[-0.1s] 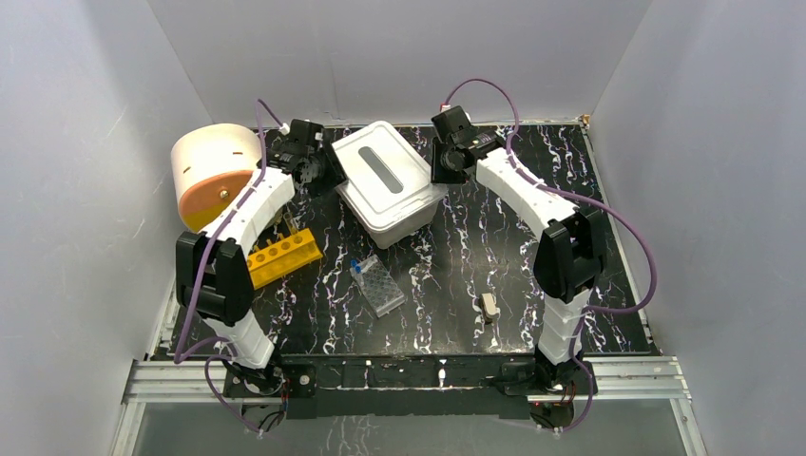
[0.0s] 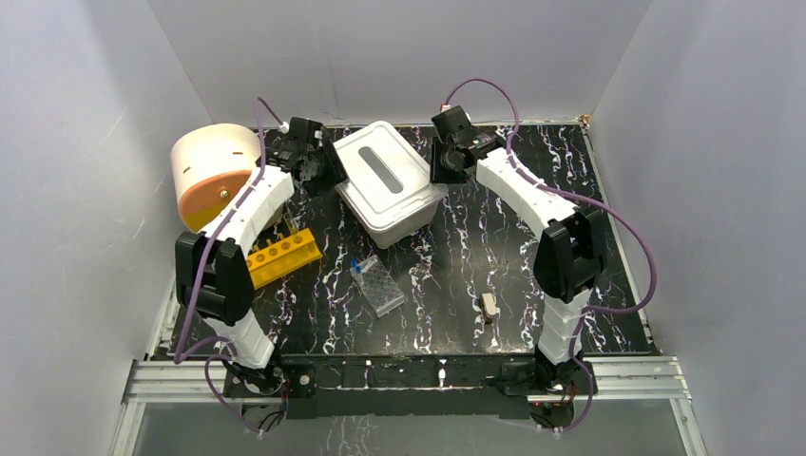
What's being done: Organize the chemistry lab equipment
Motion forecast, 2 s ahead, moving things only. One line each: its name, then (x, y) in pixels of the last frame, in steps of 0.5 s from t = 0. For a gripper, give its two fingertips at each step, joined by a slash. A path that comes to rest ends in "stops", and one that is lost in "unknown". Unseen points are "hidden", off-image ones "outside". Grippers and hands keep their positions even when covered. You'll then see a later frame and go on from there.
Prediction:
robot's left gripper: (328, 189)/(346, 180) (316, 165)/(350, 149) (300, 170)/(336, 152) (292, 177)/(330, 159) (244, 189)/(286, 169)
robot's right gripper: (434, 181)/(446, 181) (416, 151)/(438, 150) (404, 148)/(422, 146) (402, 144)/(428, 141) (459, 157)/(498, 156)

